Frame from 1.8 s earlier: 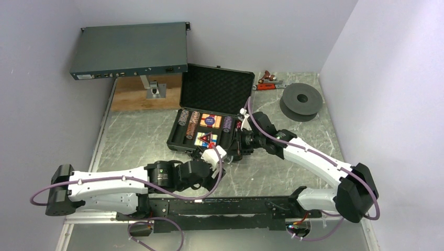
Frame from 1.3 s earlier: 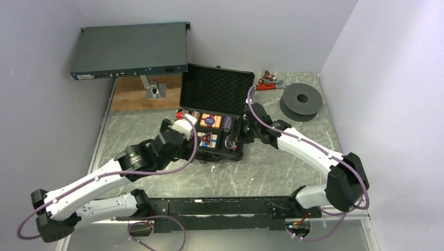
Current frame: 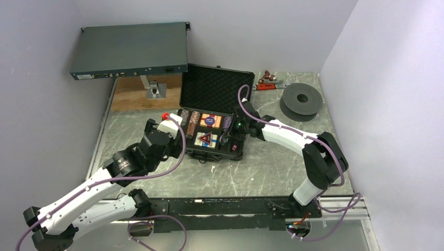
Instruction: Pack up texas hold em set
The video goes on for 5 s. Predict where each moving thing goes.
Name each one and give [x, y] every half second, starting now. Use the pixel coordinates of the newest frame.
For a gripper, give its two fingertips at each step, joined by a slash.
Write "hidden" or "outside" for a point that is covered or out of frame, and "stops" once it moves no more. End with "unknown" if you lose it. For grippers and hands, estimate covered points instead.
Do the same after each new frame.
black poker set case: [212, 114] [212, 114] [212, 114] [212, 114] [212, 114] [212, 114] [215, 115] [233, 121] [262, 131] [279, 138] [284, 141]
clear round dealer button: [225, 140] [225, 141] [226, 141] [226, 141] [226, 141] [227, 141] [229, 142] [244, 151] [264, 163] [276, 171] [279, 176]
robot's left gripper: [158, 131]/[179, 140] [156, 130]/[176, 139] [155, 130]/[175, 139] [149, 130]/[171, 136] [145, 127]/[165, 123] [155, 128]/[168, 123] [168, 129]/[175, 126] [187, 122]/[194, 121] [218, 119]/[224, 120] [248, 120]/[255, 122] [237, 107]/[250, 111]
robot's right gripper: [224, 137]/[225, 137] [218, 135]/[229, 139] [226, 134]/[240, 138] [243, 127]/[256, 130] [240, 134]/[249, 136] [244, 135]/[245, 135] [247, 137]/[248, 137] [257, 146]/[262, 148] [269, 139]/[287, 149] [277, 124]/[298, 134] [295, 88]/[314, 100]

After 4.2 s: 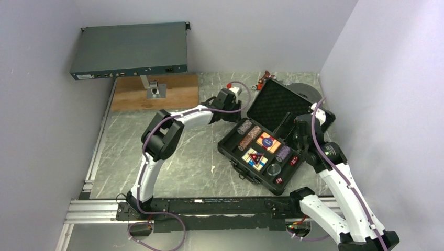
black poker set case: [275, 136] [281, 139] [287, 143] [289, 144] [289, 144] [289, 143] [291, 142] [294, 138] [294, 132] [292, 129] [290, 130]
clear round dealer button: [274, 169] [277, 174] [280, 178] [281, 179] [281, 179] [281, 179] [284, 177] [288, 171] [285, 162] stops
robot's left gripper: [235, 119]/[241, 120] [248, 118]/[260, 122] [221, 116]/[231, 119] [220, 170]/[224, 172] [238, 175]/[240, 176] [244, 174]/[246, 175] [247, 172]/[248, 173] [251, 165]/[253, 166] [251, 151]/[252, 152] stops
robot's right gripper: [276, 130]/[295, 141] [282, 108]/[302, 119] [321, 85]/[337, 100] [338, 99]/[349, 111] [335, 109]/[345, 121] [329, 104]/[338, 116] [326, 100]/[335, 112] [327, 95]/[336, 107] [322, 91]/[332, 102] [315, 91]/[325, 102] [307, 93]/[316, 103]

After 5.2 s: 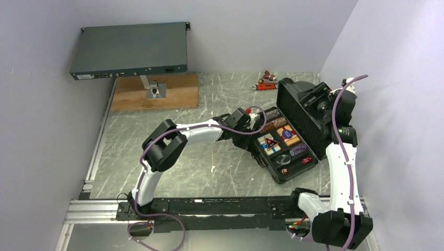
black poker set case: [289, 132] [285, 138] [283, 139] stops
robot's left gripper: [250, 149]/[251, 150] [250, 141]/[252, 142] [231, 134]/[237, 136] [236, 144]/[241, 146] [233, 153]/[238, 155] [240, 151]/[245, 152] [246, 145]/[250, 146] [245, 146]/[250, 147] [246, 144]/[252, 145] [247, 140]/[254, 141] [250, 137]/[254, 140]
robot's right gripper: [297, 95]/[306, 104] [287, 104]/[296, 114] [286, 111]/[295, 120] [262, 127]/[268, 131] [251, 126]/[257, 129] [255, 131]/[260, 133] [268, 129]/[274, 132] stops

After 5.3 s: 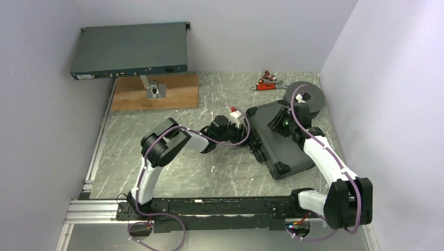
robot's left gripper: [248, 138]/[252, 141] [237, 134]/[243, 137] [242, 142]/[244, 143] [243, 148]/[244, 149] [243, 155]/[245, 156] [245, 154]/[246, 154] [245, 152]/[246, 153] [245, 152]/[246, 153] [246, 152]/[247, 153] [246, 152]/[247, 152] [253, 145]/[254, 145]

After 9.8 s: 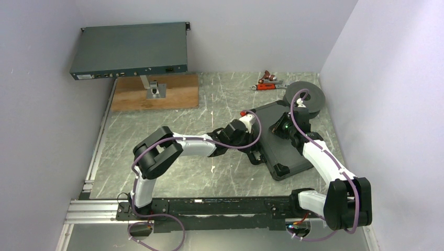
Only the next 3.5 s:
robot's left gripper: [257, 149]/[257, 149] [257, 149]/[257, 149] [256, 149]/[257, 149] [251, 149]/[252, 149] [229, 147]/[238, 149] [201, 131]/[220, 136] [157, 124]/[181, 129] [147, 129]/[171, 135]
robot's right gripper: [270, 130]/[270, 130] [270, 130]/[270, 130] [270, 132]/[271, 132] [271, 133]/[272, 133] [267, 134]/[276, 139] [263, 129]/[279, 136] [267, 121]/[282, 123] [268, 118]/[283, 119]

